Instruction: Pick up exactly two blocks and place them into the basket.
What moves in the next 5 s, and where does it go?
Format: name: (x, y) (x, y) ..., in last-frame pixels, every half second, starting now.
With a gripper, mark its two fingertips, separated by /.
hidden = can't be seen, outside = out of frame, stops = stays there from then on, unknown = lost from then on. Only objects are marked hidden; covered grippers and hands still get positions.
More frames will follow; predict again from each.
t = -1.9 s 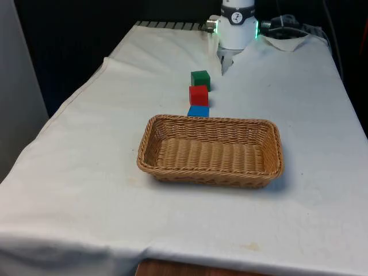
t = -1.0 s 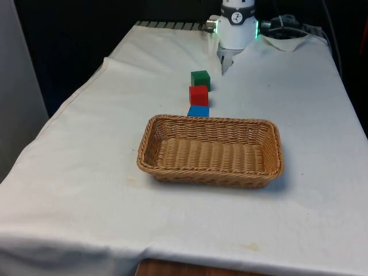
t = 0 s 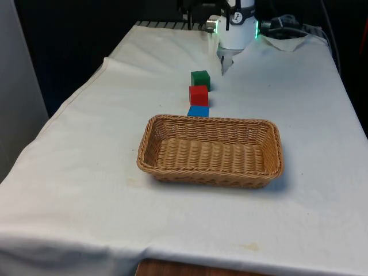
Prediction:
red block: (199, 96) (199, 96) (199, 96) (199, 96) (199, 96) (199, 96) (196, 98) (195, 98) (198, 84) (204, 69) (214, 67)
black two-finger gripper: (190, 29)/(227, 30) (185, 51)/(222, 53) (183, 69)/(218, 72) (181, 84)/(215, 87) (179, 96)/(212, 101) (178, 101)/(211, 105) (183, 104)/(206, 106) (185, 103)/(205, 105) (187, 90)/(207, 94) (193, 76)/(215, 78) (202, 75)/(225, 76)

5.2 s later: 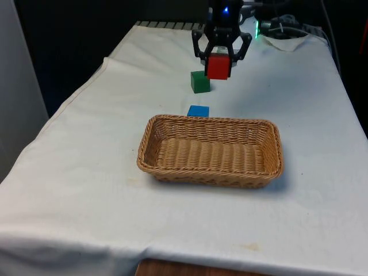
red block: (218, 67) (223, 74) (231, 83) (235, 104) (236, 127) (236, 142) (233, 148) stops
black two-finger gripper: (206, 75)/(229, 77) (210, 82)/(235, 85) (216, 93)/(243, 95) (220, 114)/(247, 115) (221, 136)/(248, 138) (221, 147)/(251, 149) (217, 144)/(254, 146) (215, 136)/(257, 138) (214, 112)/(258, 115) (208, 93)/(252, 96) (199, 86)/(241, 90)

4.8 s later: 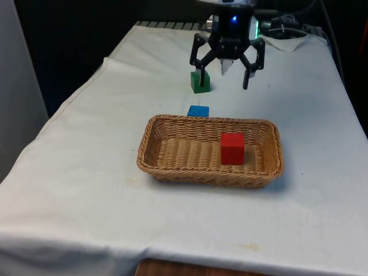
blue block: (198, 117) (198, 117) (198, 117) (198, 117) (198, 117) (199, 117) (200, 117) (201, 116) (202, 109) (200, 98) (196, 91)
black two-finger gripper: (202, 86)/(245, 89) (194, 87)/(235, 90) (185, 87)/(226, 91) (179, 90)/(218, 94) (182, 100)/(219, 104) (184, 108)/(220, 111) (187, 115)/(218, 117) (190, 118)/(215, 119) (191, 112)/(214, 112) (188, 100)/(212, 100) (183, 93)/(209, 93)

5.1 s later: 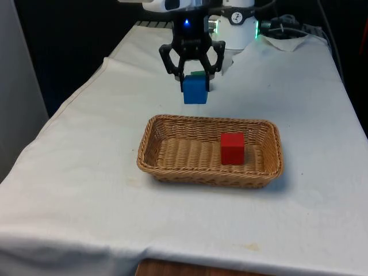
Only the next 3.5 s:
blue block: (195, 89) (192, 106) (188, 122) (187, 134) (185, 141) stops
black two-finger gripper: (182, 92)/(208, 91) (179, 108)/(205, 108) (175, 125)/(202, 125) (174, 137)/(201, 136) (168, 138)/(201, 137) (163, 132)/(206, 130) (165, 113)/(209, 111) (166, 102)/(210, 100)

